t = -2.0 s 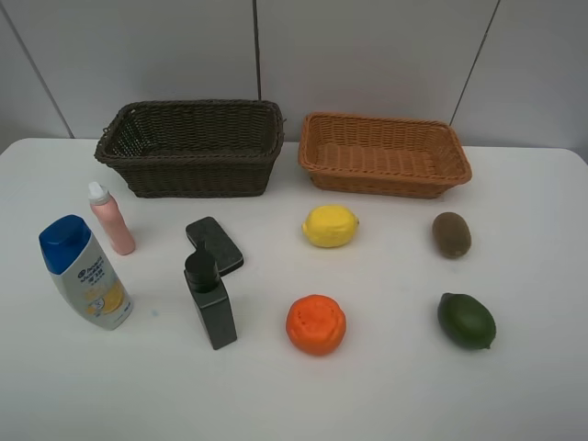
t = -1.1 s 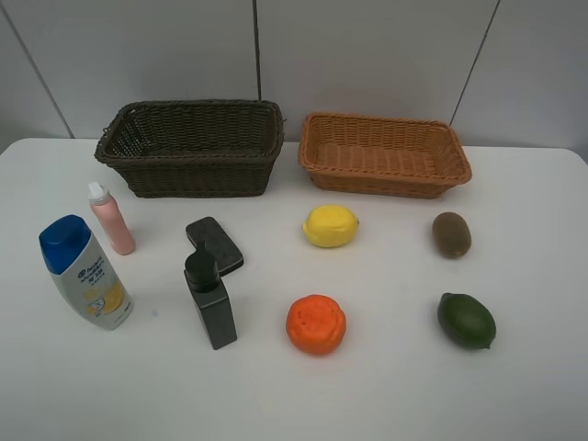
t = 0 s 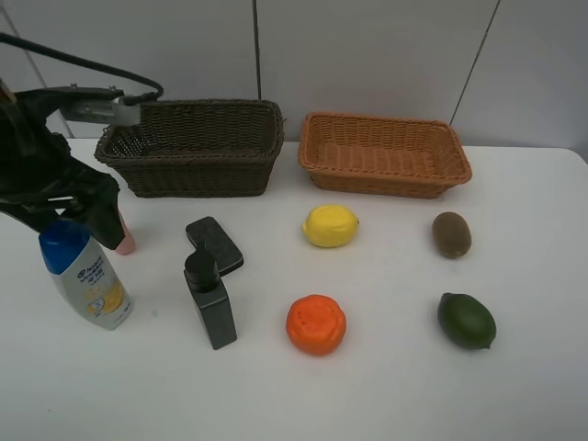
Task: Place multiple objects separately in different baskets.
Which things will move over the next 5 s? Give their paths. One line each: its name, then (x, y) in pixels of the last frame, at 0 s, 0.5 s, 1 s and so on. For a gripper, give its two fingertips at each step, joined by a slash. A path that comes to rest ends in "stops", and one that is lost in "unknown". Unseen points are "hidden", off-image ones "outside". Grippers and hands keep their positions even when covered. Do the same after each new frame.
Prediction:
white shampoo bottle with blue cap: (86, 274) (87, 274) (88, 259) (104, 169) (132, 101) (139, 129) (137, 143) stops
left gripper: (48, 232)/(117, 248) (61, 245)/(125, 266) (68, 233)/(120, 252) (79, 139)/(129, 157) (107, 75)/(148, 87) (116, 93)/(157, 93) (101, 75)/(154, 64) (61, 117)/(125, 101) (26, 212)/(100, 196) (61, 224)/(123, 208) (85, 234)/(132, 222)

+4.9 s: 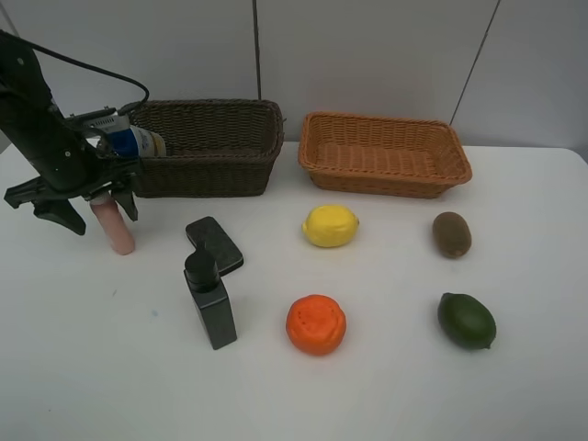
small pink bottle: (112, 220) (109, 225) (163, 91) (180, 112) (174, 145) (172, 155) hidden (173, 155) stops
left gripper: (82, 234)/(135, 220) (95, 233)/(123, 227) (148, 96)/(172, 89) (159, 95)/(191, 91) (150, 93)/(196, 82) (180, 99)/(234, 86) (184, 186)/(247, 176) (176, 238)/(239, 231) (180, 248)/(239, 243) (189, 250)/(245, 244) (190, 249)/(245, 244)

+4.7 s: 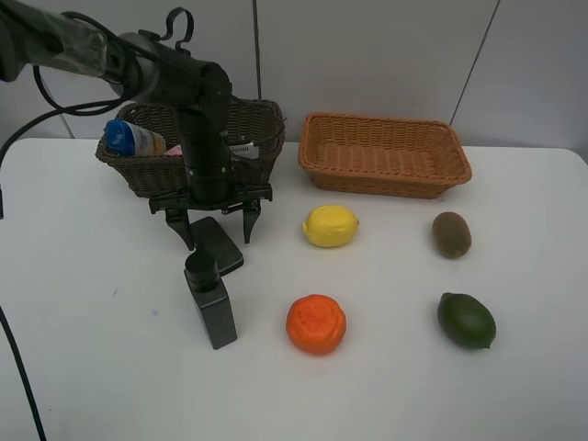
black and blue eraser: (215, 245) (215, 245) (216, 246) (220, 242) (230, 194) (239, 141) (230, 146) (221, 152) stops
left gripper: (192, 250)/(247, 243) (189, 249)/(245, 245) (191, 250)/(242, 247) (200, 249)/(241, 246) (210, 202)/(250, 196) (210, 144)/(251, 134) (181, 140)/(228, 128) (151, 136)/(206, 122) (162, 153)/(226, 144) (137, 254)/(218, 253) (159, 288)/(236, 290)

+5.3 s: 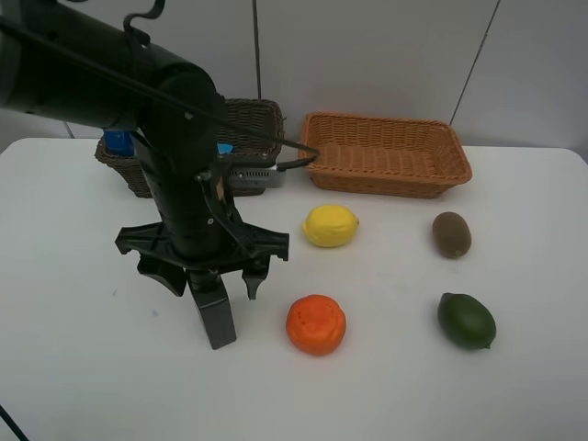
dark square bottle: (210, 299) (211, 298) (212, 311) (223, 164) (184, 90) (227, 139) stops
left gripper: (179, 296)/(252, 300) (186, 302)/(250, 308) (196, 314)/(230, 322) (208, 164)/(240, 171) (162, 86)/(191, 86) (130, 102)/(186, 98) (33, 116)/(107, 116) outside outside outside outside

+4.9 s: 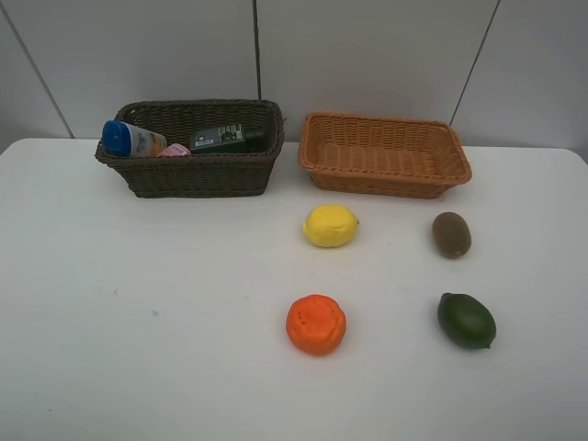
brown kiwi: (451, 234) (451, 234) (451, 234) (451, 234) (451, 234) (455, 234) (465, 215) (462, 140) (433, 154) (419, 144) (402, 154)
right gripper: outside outside (530, 218)/(586, 225) (474, 222)/(533, 226) (437, 226)/(493, 228) (434, 238)/(479, 237) (441, 226)/(483, 222) (439, 150)/(480, 147) (415, 137)/(460, 139) (398, 127)/(450, 134) (322, 180)/(365, 157)

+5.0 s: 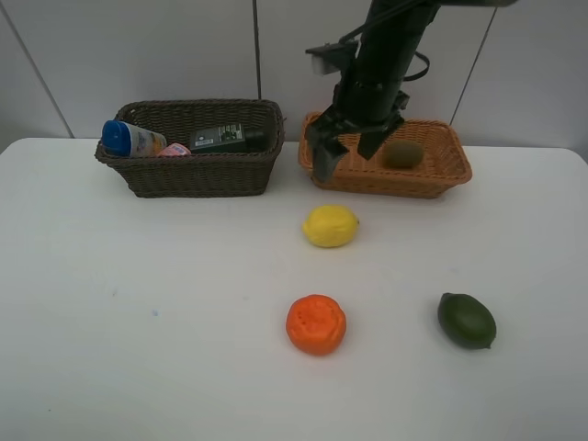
yellow lemon: (331, 226) (331, 226) (331, 226) (331, 226) (331, 226) (331, 226) (329, 197) (348, 138) (366, 116) (367, 129) (368, 141)
right gripper: (322, 180)/(365, 157) (315, 228)/(338, 193) (317, 238)/(335, 203) (321, 239)/(337, 206) (322, 243)/(336, 211) (322, 252)/(336, 218) (318, 228)/(335, 193) (330, 158)/(356, 135) (359, 131)/(399, 122) (391, 154)/(441, 149) (423, 176)/(484, 176)

